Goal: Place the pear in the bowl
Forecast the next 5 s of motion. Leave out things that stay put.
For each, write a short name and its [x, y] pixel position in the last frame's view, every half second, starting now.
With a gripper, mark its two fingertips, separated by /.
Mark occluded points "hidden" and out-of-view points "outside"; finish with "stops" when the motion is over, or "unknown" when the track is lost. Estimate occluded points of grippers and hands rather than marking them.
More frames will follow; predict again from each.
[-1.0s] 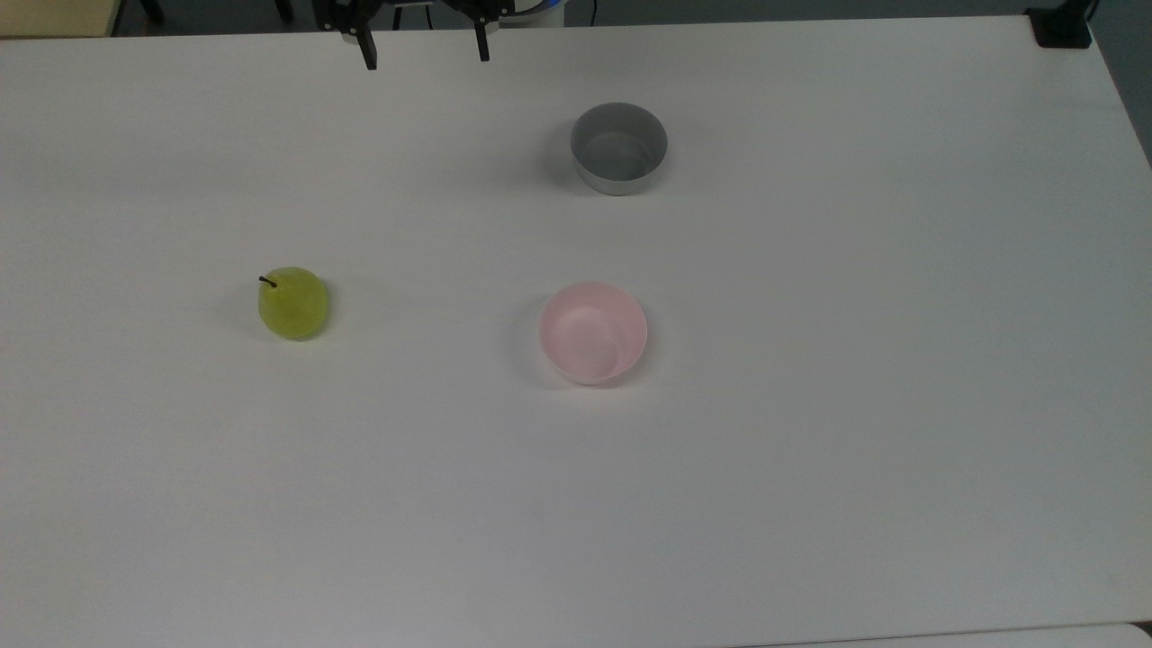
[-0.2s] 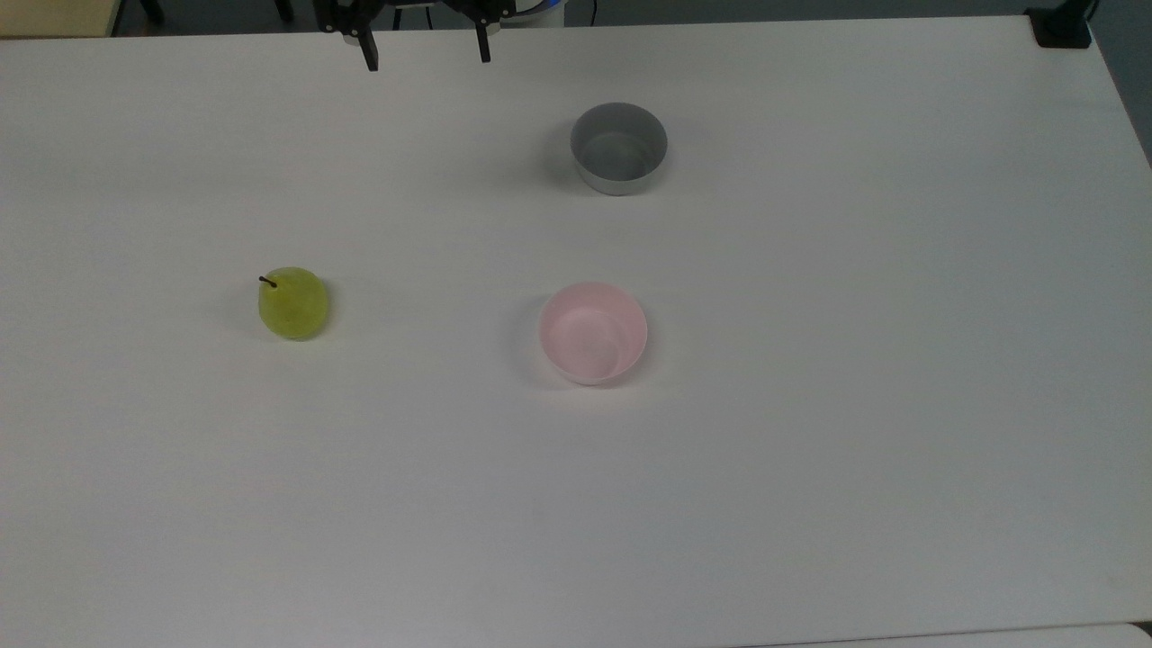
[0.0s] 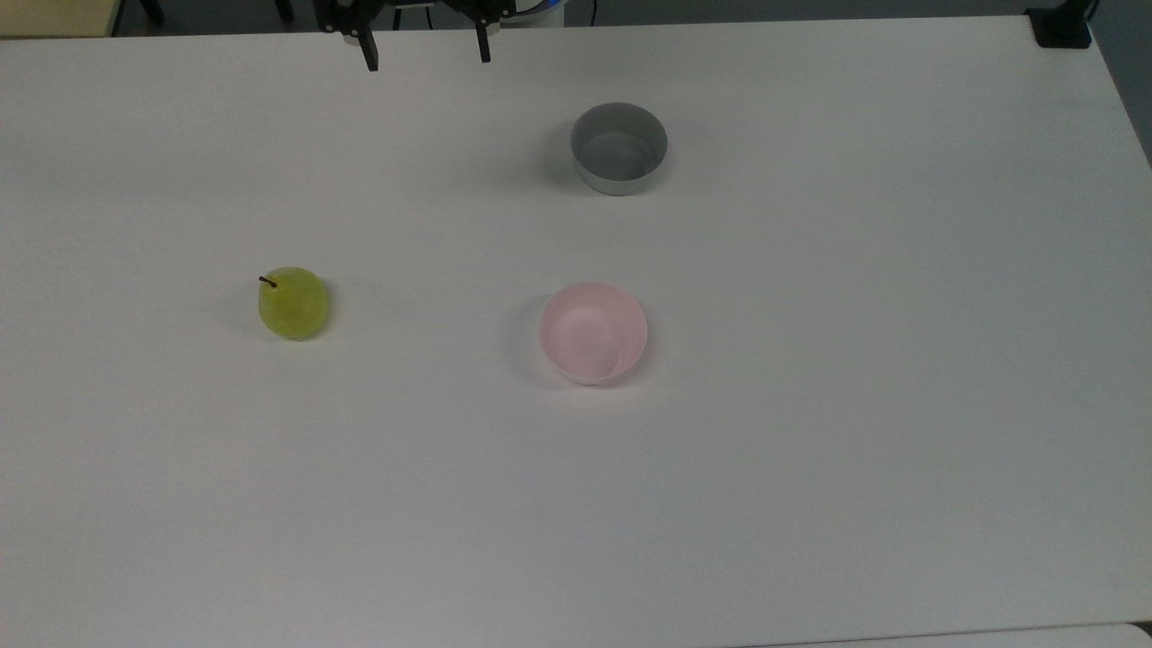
green pear: [293, 304] [293, 304] [293, 304] [293, 304] [293, 304] [293, 304] [293, 304] [294, 304] [295, 293] [295, 220] [326, 144]
gripper: [380, 66]/[481, 58] [380, 67]/[481, 58] [345, 71]/[445, 51] [216, 80]/[314, 54] [192, 188]/[286, 166] [210, 274]/[297, 255] [240, 306]/[322, 287] [262, 319]/[318, 305] [264, 309]/[319, 295] [258, 228]/[319, 212] [293, 152]/[357, 133]

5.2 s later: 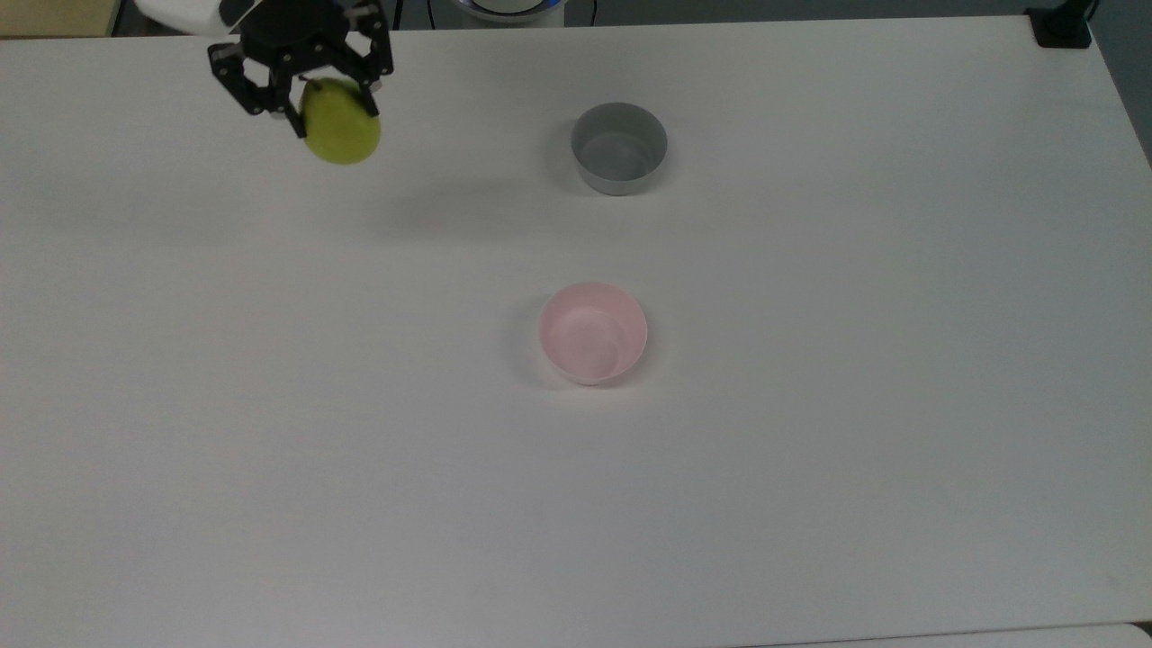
green pear: [340, 121] [424, 110] [484, 140] [539, 220] [577, 289] [586, 317] [587, 332] [584, 343] stops
gripper: [309, 131]/[373, 112] [394, 121]/[460, 103] [445, 137]/[511, 120] [513, 228]/[575, 213] [555, 304]/[615, 292] [563, 329]/[619, 317] [571, 342]/[627, 330] [552, 341]/[631, 323] [538, 313]/[623, 296] [444, 187]/[541, 177] [362, 77]/[463, 74]

